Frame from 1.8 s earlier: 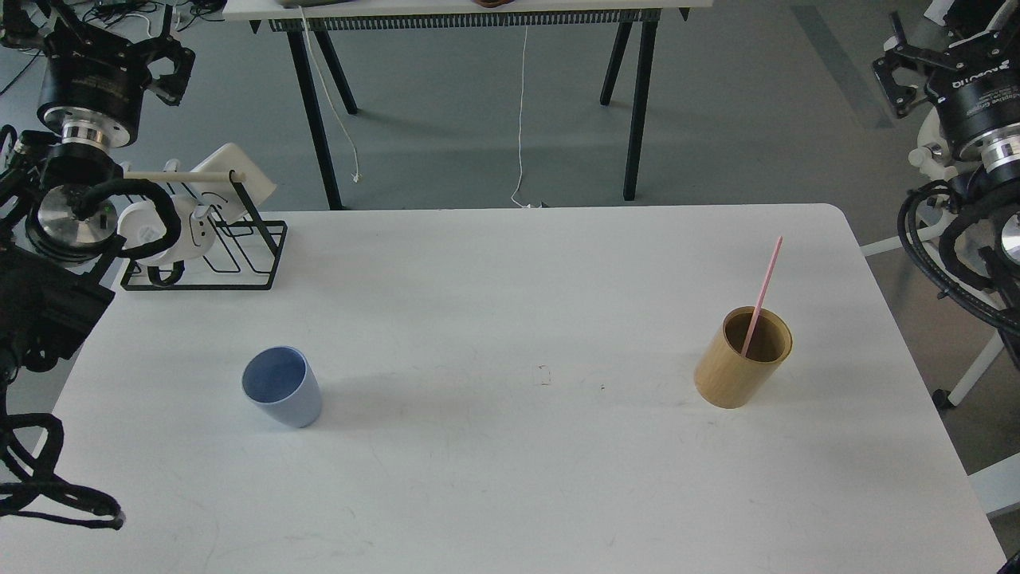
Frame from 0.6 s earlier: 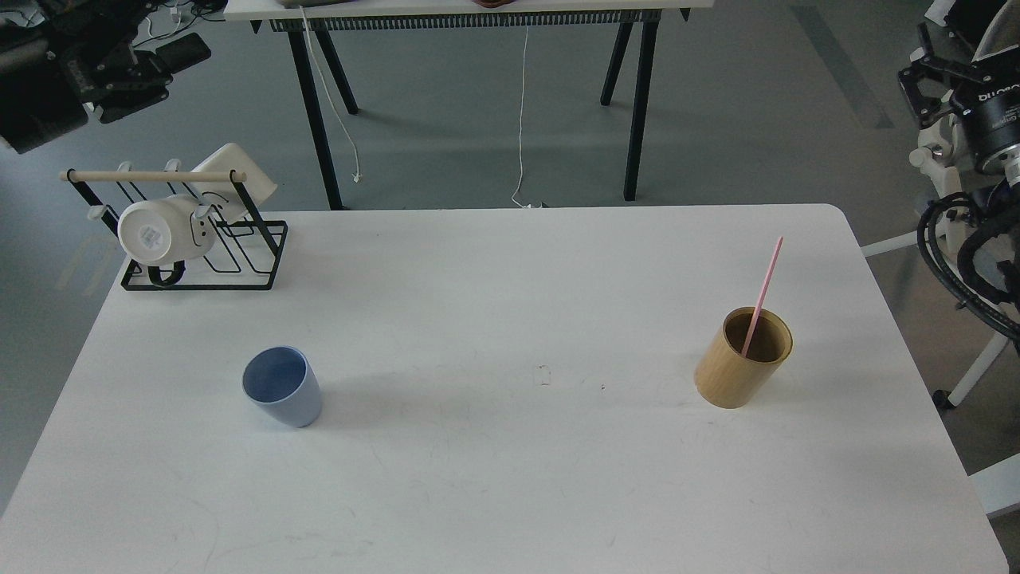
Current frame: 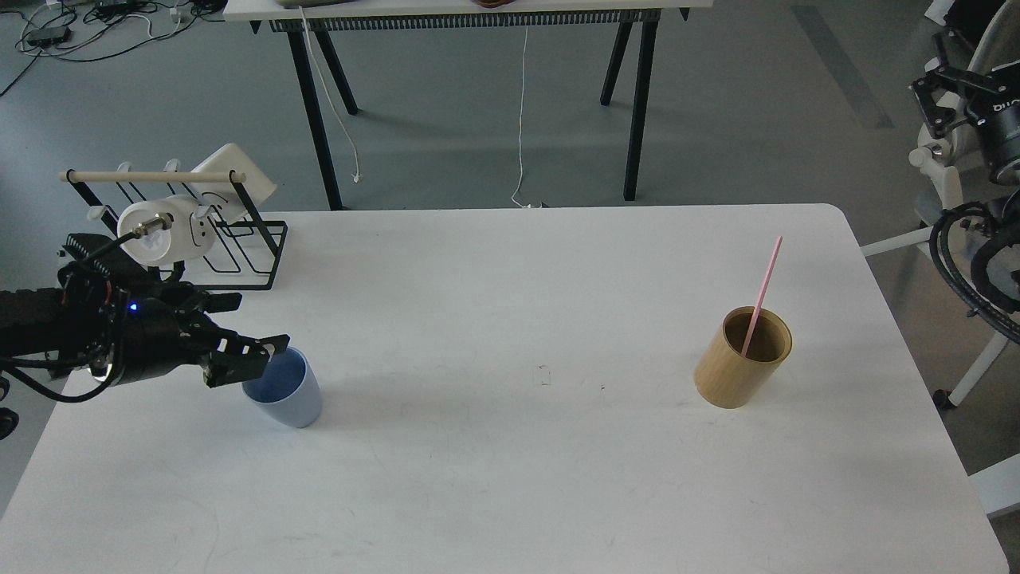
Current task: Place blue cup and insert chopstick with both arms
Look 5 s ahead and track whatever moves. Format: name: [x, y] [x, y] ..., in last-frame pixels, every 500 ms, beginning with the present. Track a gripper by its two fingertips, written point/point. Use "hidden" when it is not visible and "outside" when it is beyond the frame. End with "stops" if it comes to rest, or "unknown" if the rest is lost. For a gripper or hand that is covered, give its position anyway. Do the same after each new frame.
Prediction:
blue cup: [282, 387] [283, 387] [284, 386] [301, 358] [458, 343] [547, 371] [552, 387] [546, 393] [557, 389] stops
robot's left gripper: [279, 336]/[235, 298] [280, 344]/[256, 320] [271, 367]/[266, 362] [270, 342]/[269, 340] [429, 307]/[428, 304] [553, 348]/[551, 344] [528, 366]/[525, 360] [528, 366]/[523, 357] [551, 328]/[523, 287] [534, 58]/[489, 77] outside
robot's right gripper: outside/[944, 34] outside/[953, 36] outside/[953, 37] outside/[956, 36] outside/[1013, 23] outside outside outside outside outside outside/[969, 28]

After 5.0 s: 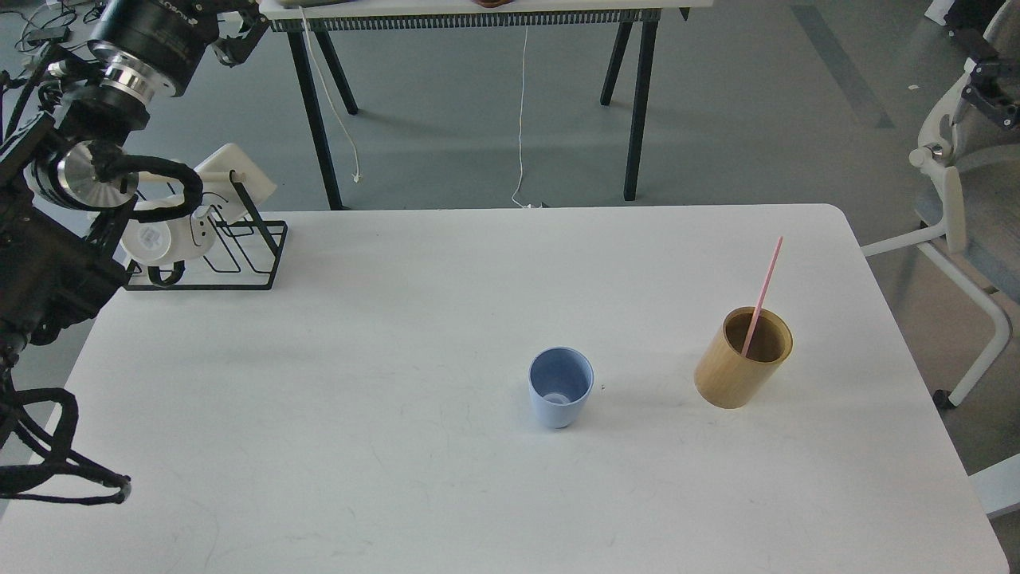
pink chopstick: [757, 312] [757, 312] [757, 312] [757, 312] [774, 295] [794, 274] [778, 178] [672, 212] [600, 284] [580, 314] [568, 335]
robot's left gripper: outside outside/[195, 13] outside/[194, 33] outside/[193, 36] outside/[193, 34] outside/[188, 32] outside/[169, 26] stops
robot's right gripper: outside/[967, 29] [864, 83]/[892, 125] [753, 241]/[794, 240] [750, 285]/[770, 282] [755, 281]/[756, 281] [783, 263]/[783, 263] [815, 120]/[816, 120] [644, 172]/[644, 172] [609, 248]/[610, 248] [570, 257]/[571, 257] [569, 279]/[577, 277]

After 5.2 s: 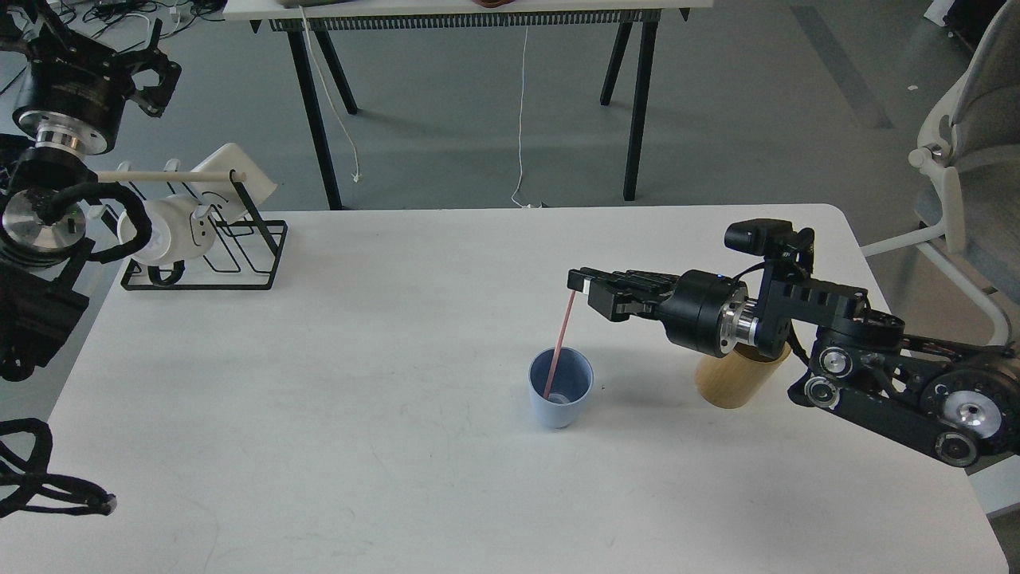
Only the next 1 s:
robot's left gripper: outside/[164, 27] outside/[164, 24] outside/[185, 28]
robot's right gripper: [571, 280]/[581, 277] [585, 149]/[626, 155] outside

